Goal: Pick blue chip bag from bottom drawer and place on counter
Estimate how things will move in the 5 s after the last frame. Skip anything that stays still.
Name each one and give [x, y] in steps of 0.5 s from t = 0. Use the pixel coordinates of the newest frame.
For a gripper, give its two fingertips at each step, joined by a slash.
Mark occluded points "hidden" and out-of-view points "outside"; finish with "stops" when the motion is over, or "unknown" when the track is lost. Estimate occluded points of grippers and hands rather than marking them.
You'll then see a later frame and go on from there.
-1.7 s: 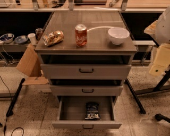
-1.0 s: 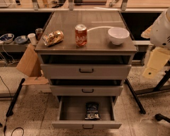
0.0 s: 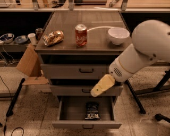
robot gripper with yellow fingers: [92, 95]/[104, 76] [88, 96]/[103, 80] [84, 98]/[102, 84] [80, 101]/[100, 88] [77, 106]/[96, 97] [74, 111]/[93, 104] [74, 113]/[92, 111] [73, 114]/[91, 115] [76, 112]/[94, 113] [80, 109]/[98, 112] [82, 107]/[100, 111]

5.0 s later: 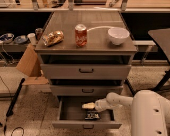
blue chip bag: [93, 111] [93, 111] [93, 111] [93, 111] [93, 111] [93, 111] [92, 111] [91, 111] [93, 111] [95, 110] [96, 107]
robot gripper with yellow fingers: [82, 107]/[100, 111] [85, 107]/[102, 113] [86, 108]/[103, 114] [86, 109]/[104, 116] [85, 111]/[103, 117] [86, 112]/[102, 117] [90, 114]/[99, 117] [94, 115]/[98, 117] [97, 113]/[99, 115] [99, 110]/[100, 112] [100, 107]/[101, 108]

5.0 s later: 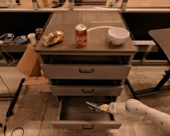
blue chip bag: [96, 107] [99, 104] [101, 101] [104, 97] [108, 92] [112, 87] [113, 82] [114, 75] [116, 65] [125, 40] [128, 22]
robot gripper with yellow fingers: [100, 107]/[101, 108] [102, 105]/[104, 106] [105, 103]/[107, 103] [108, 99]/[110, 99] [113, 95]/[115, 94] [117, 90]/[120, 89] [120, 85]/[122, 83] [121, 78]/[123, 76] [124, 68]/[126, 66] [132, 41]/[135, 39] [135, 19]/[138, 17]

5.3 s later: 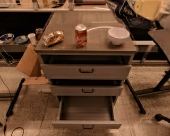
blue chip bag: [129, 13] [116, 7] [106, 3] [100, 1] [97, 1] [95, 1] [95, 1] [95, 2] [92, 5] [93, 8] [94, 9]
robot gripper with yellow fingers: [135, 6]/[138, 4] [118, 1]/[121, 1] [107, 0]/[110, 0] [102, 0]/[104, 0] outside outside outside [91, 0]/[93, 0] [88, 0]/[90, 0] [89, 0]/[91, 0] [90, 1]/[92, 0]

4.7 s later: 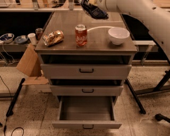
blue chip bag: [93, 9] [94, 9] [91, 11] [88, 12] [87, 13] [87, 14] [91, 16] [95, 17] [95, 16] [95, 20] [90, 27]
robot gripper with yellow fingers: [89, 1]/[91, 0] [90, 1]/[92, 0] [88, 3]/[90, 2] [85, 5]/[88, 4] [84, 6]/[86, 5] [84, 6]/[87, 5] [79, 3]/[92, 3] [76, 1]/[96, 2] [76, 1]/[97, 2] [79, 1]/[100, 2] [82, 2]/[103, 2]

